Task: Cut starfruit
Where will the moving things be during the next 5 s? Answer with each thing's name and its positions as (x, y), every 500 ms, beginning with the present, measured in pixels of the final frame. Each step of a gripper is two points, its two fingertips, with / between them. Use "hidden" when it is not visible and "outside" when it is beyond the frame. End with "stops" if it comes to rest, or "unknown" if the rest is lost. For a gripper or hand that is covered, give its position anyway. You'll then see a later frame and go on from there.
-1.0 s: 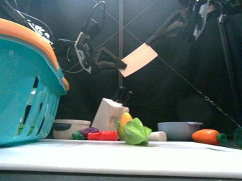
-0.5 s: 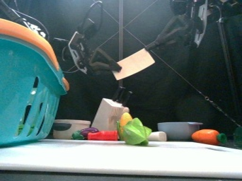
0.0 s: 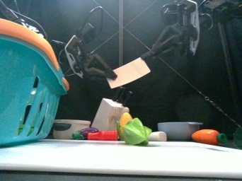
cleaver with black handle: (132, 71) (129, 76) (130, 74) (130, 76) (129, 79) (132, 86) (132, 99) (132, 100) (132, 102) (132, 109) (133, 117)
robot's left gripper: (113, 64)/(112, 59) (113, 58)/(112, 54) (113, 63)/(112, 59) (110, 65)/(108, 60) (109, 68)/(107, 64) (110, 77)/(107, 73) (109, 88)/(107, 84) (109, 90)/(106, 86) (108, 89)/(106, 85) (108, 95)/(105, 91) (109, 105)/(107, 102)
robot's right gripper: (155, 50)/(156, 58) (156, 68)/(159, 75) (156, 67)/(158, 74) (158, 67)/(160, 74) (162, 67)/(162, 74) (164, 73)/(163, 79) (166, 84)/(164, 89) (166, 87)/(165, 93) (167, 88)/(166, 94) (167, 95)/(166, 99) (169, 103)/(168, 107)

